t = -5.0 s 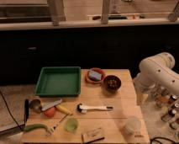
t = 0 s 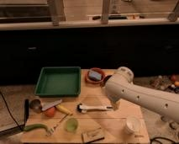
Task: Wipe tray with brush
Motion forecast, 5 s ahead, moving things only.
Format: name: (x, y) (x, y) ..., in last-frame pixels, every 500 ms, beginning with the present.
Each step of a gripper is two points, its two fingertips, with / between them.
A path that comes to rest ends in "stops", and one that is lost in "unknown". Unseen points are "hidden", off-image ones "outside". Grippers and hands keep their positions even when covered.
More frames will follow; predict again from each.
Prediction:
robot's right gripper: (115, 109)/(104, 90) (115, 110)/(104, 91) (115, 110)/(104, 92) (114, 110)/(103, 92) (113, 110)/(103, 93) (113, 110)/(103, 93) (113, 111)/(103, 93) (112, 111)/(102, 94) (112, 111)/(102, 95) (111, 112)/(101, 96) (111, 112)/(101, 97)

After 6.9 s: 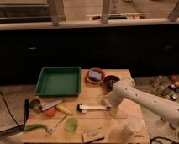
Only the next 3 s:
robot's right gripper: (112, 116)/(103, 100) (107, 117)/(97, 101) (103, 115)/(97, 105) (101, 110)/(100, 108) (100, 109)/(99, 108) (101, 108)/(100, 107) (102, 106)/(102, 105)

